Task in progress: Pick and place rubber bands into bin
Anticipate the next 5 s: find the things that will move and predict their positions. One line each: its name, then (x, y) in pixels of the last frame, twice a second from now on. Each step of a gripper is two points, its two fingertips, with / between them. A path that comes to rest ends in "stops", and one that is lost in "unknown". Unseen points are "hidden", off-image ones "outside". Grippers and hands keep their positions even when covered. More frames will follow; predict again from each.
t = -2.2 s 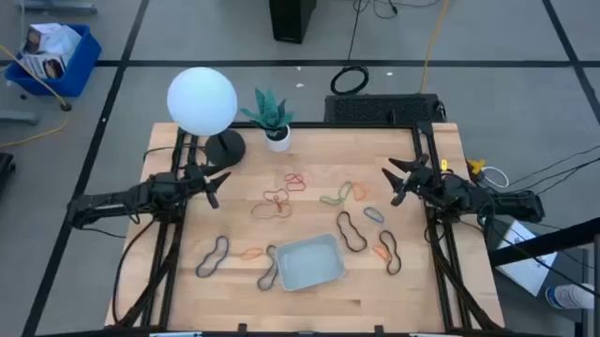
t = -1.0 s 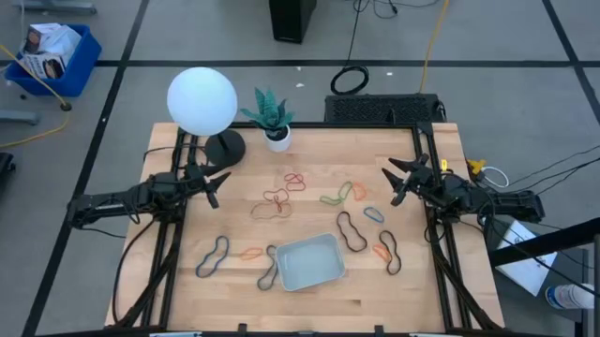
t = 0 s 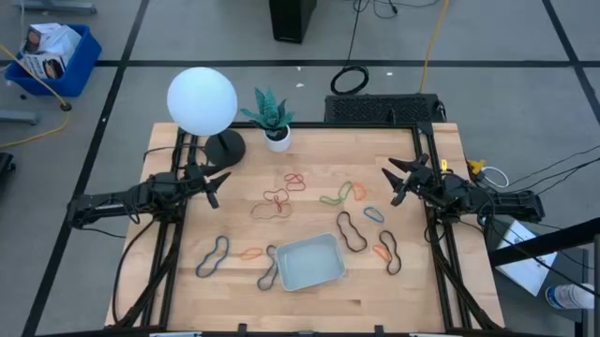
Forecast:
robot's right gripper: (382, 170)/(387, 161) (382, 169)/(388, 161) (383, 168)/(388, 161) (384, 166)/(389, 159) (384, 166)/(389, 159) (381, 163)/(387, 154) (349, 187)/(350, 175) (341, 211)/(340, 200) (343, 217)/(343, 207) (346, 219)/(346, 213) (346, 216)/(346, 216)

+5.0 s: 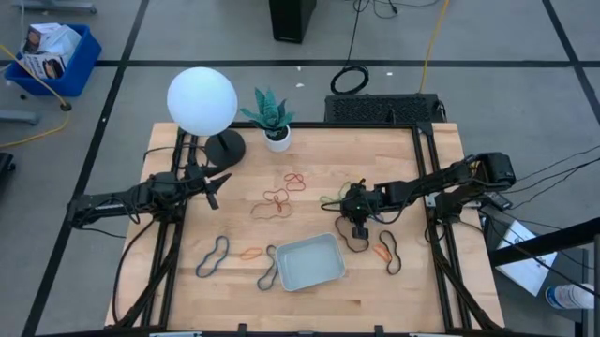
black rubber band: (352, 232) (352, 212) (351, 180) (332, 192) (318, 206) (315, 236) (315, 258) (314, 263) (311, 263) (306, 264) (306, 264)
robot's right gripper: (346, 216)/(346, 216) (340, 183)/(340, 183) (345, 157)/(345, 156) (337, 167)/(337, 167) (312, 192)/(312, 192) (309, 236)/(309, 236) (311, 253)/(311, 253) (313, 255)/(312, 254) (314, 256)/(312, 252) (316, 249)/(312, 238) (331, 210)/(330, 198)

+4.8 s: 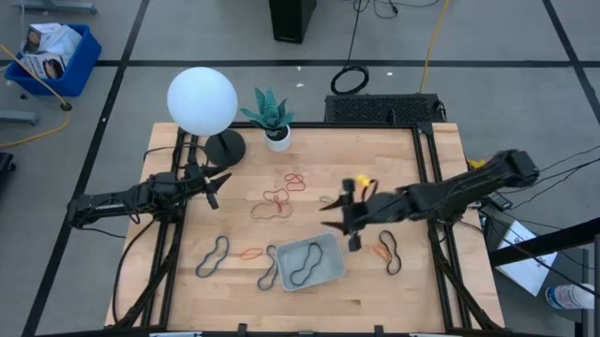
green rubber band: (331, 199) (331, 199) (331, 199) (331, 199) (331, 199) (331, 199) (331, 199) (329, 170) (325, 181) (319, 204) (314, 226)
robot's right gripper: (323, 221)/(322, 209) (333, 207)/(332, 194) (336, 191)/(337, 182) (339, 201)/(339, 193) (339, 206)/(338, 198) (338, 204)/(338, 200) (338, 202)/(338, 202) (330, 177)/(330, 177) (345, 169)/(345, 169) (331, 193)/(331, 193) (322, 231)/(322, 231)

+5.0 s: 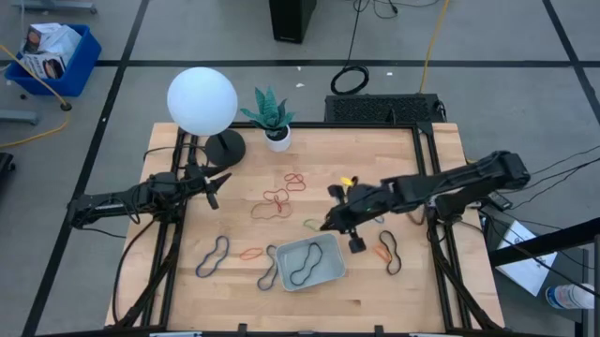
green rubber band: (314, 226) (316, 248) (320, 256) stops
robot's left gripper: (228, 168)/(232, 174) (228, 168)/(232, 174) (228, 168)/(232, 174) (228, 168)/(232, 174) (228, 168)/(232, 174) (228, 168)/(232, 174) (228, 168)/(232, 174) (229, 168)/(231, 174) (245, 184)/(244, 193) (261, 221)/(259, 229) (269, 239)/(267, 246)
robot's right gripper: (322, 231)/(322, 231) (322, 252)/(322, 252) (324, 259)/(324, 259) (324, 260)/(324, 258) (324, 258)/(322, 251) (336, 219)/(334, 210) (339, 186)/(342, 178) (338, 185)/(341, 178) (339, 172)/(342, 166) (340, 169)/(343, 163) (337, 176)/(340, 170)

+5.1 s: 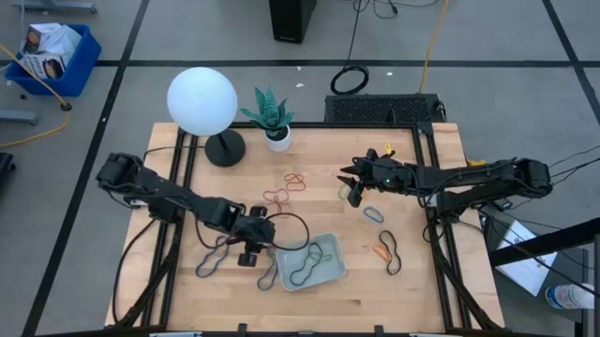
wide blue rubber band: (268, 268) (267, 268) (267, 268) (266, 263) (263, 246) (267, 236) (288, 243) (300, 251) (297, 262) stops
robot's left gripper: (269, 240)/(267, 248) (270, 242)/(269, 249) (269, 245)/(269, 249) (270, 248)/(270, 249) (267, 228)/(267, 228) (270, 216)/(270, 216) (299, 236)/(299, 236) (308, 251)/(308, 252) (302, 254)/(302, 255) stops

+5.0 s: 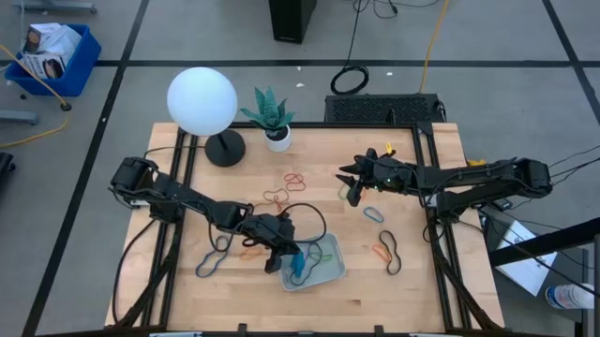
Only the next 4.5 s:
wide blue rubber band: (298, 264) (311, 268) stops
robot's left gripper: (300, 251)/(300, 254) (300, 250)/(300, 252) (301, 249)/(300, 251) (294, 218)/(293, 229) (274, 215)/(269, 230) (247, 224)/(248, 237) (248, 235)/(249, 248) (248, 241)/(249, 254) (248, 244)/(249, 252) (251, 249)/(251, 249)

